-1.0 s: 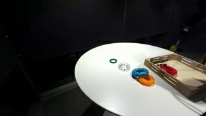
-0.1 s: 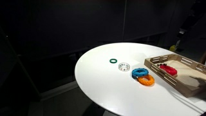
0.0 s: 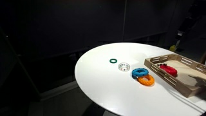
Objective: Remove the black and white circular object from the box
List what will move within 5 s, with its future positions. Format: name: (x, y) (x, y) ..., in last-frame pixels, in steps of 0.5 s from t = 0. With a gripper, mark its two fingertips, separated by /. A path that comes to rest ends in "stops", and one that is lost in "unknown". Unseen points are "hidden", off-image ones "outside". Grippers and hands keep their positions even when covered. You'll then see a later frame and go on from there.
black and white ring: (162, 66) (162, 66) (162, 66) (162, 66) (162, 66) (162, 66) (162, 66) (163, 66) (163, 65) (161, 61) (157, 56)
black robot gripper: (177, 39)/(185, 39) (174, 47)/(182, 45) (171, 54)/(179, 51) (167, 59)/(175, 55) (164, 62)/(171, 58) (160, 65)/(167, 61) (158, 66)/(164, 63) (159, 66)/(162, 64) (160, 66)/(162, 65) (158, 61)/(160, 60) (154, 57)/(156, 56)

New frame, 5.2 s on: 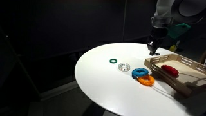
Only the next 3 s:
black and white ring: (155, 54) (150, 56) (147, 62) (148, 70) (148, 72) stops
black robot gripper: (152, 55)/(154, 54) (146, 57)/(148, 56) (144, 63)/(146, 61) (145, 64)/(150, 61) (155, 58)/(162, 54) (168, 47)/(176, 44) (181, 33)/(191, 31)

